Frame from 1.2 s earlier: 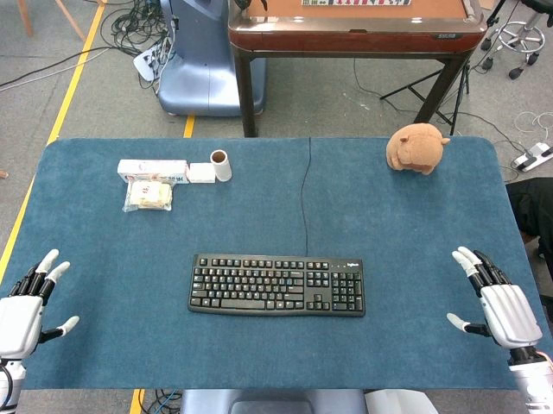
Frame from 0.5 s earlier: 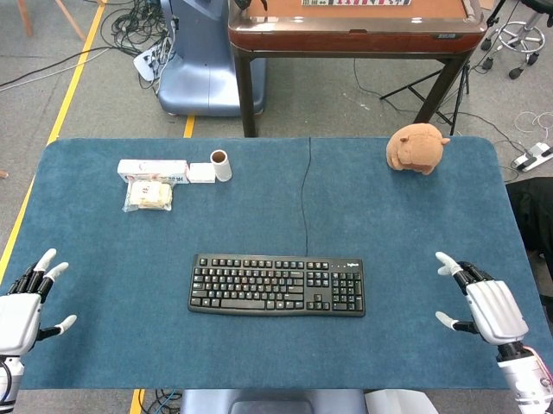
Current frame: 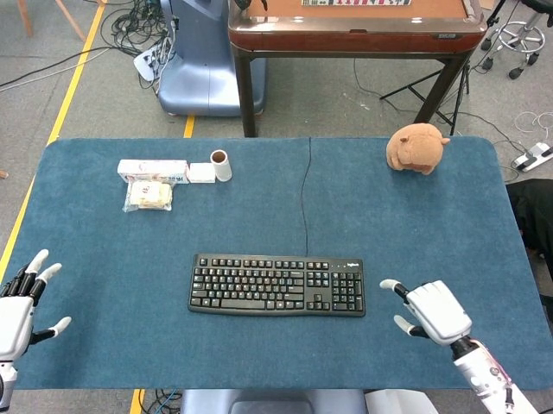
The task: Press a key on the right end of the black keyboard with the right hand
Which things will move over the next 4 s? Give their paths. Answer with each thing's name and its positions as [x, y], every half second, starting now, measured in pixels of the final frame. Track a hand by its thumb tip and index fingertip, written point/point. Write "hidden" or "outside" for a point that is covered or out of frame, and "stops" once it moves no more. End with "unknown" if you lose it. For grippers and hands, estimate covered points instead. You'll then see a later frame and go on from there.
left robot hand: [69, 319]/[60, 266] [60, 316]/[49, 263] [58, 316]/[45, 262] [56, 316]/[43, 262] [53, 315]/[40, 262] [52, 316]/[39, 263] [56, 316]/[44, 263] [64, 317]/[53, 264] [69, 317]/[60, 266]
right robot hand: [396, 317]/[382, 285] [373, 316]/[359, 302] [364, 315]/[351, 304] [358, 314]/[345, 304] [354, 313]/[340, 305] [355, 312]/[342, 303] [370, 301]/[357, 289] [416, 293]/[402, 277] [444, 298]/[429, 282]

